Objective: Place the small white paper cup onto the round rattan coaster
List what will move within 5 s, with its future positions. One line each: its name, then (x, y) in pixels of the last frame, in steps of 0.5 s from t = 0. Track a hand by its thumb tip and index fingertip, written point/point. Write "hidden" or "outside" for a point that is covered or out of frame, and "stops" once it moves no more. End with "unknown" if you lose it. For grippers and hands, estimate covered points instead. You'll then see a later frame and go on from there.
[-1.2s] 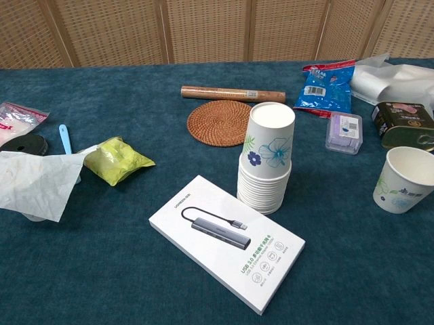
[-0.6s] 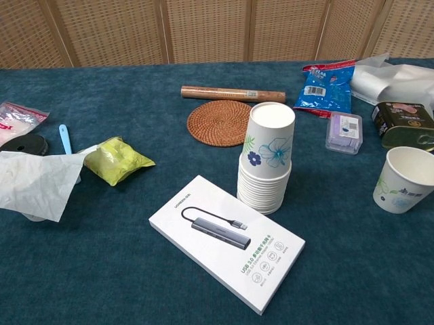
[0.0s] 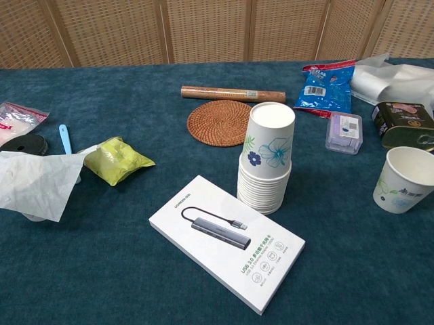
small white paper cup: (406, 179) (406, 179) (407, 181) (408, 175) (384, 140) (330, 105) (282, 86) (259, 87) (236, 94) (221, 100) (215, 99)
five-fingered robot hand: outside (422, 202)/(396, 121) (408, 194)/(387, 135) (397, 184)/(379, 154) (369, 147)/(352, 123) (314, 107)/(300, 89) (266, 85)/(255, 72) (243, 84)/(233, 73) (219, 90)/(211, 79) (206, 96)/(199, 86) (201, 95)/(195, 85)

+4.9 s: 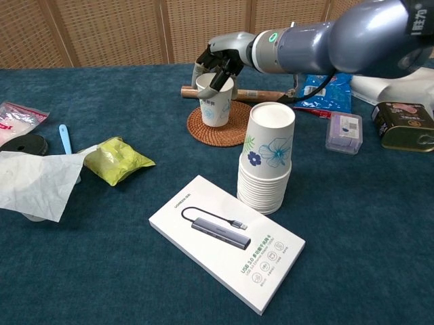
five-fingered robot hand: (199, 95)/(194, 86) (204, 93)/(198, 83) (208, 98)/(199, 85) (212, 99)/(199, 79) (214, 91)/(201, 66) (240, 54)/(230, 29) outside outside outside outside outside

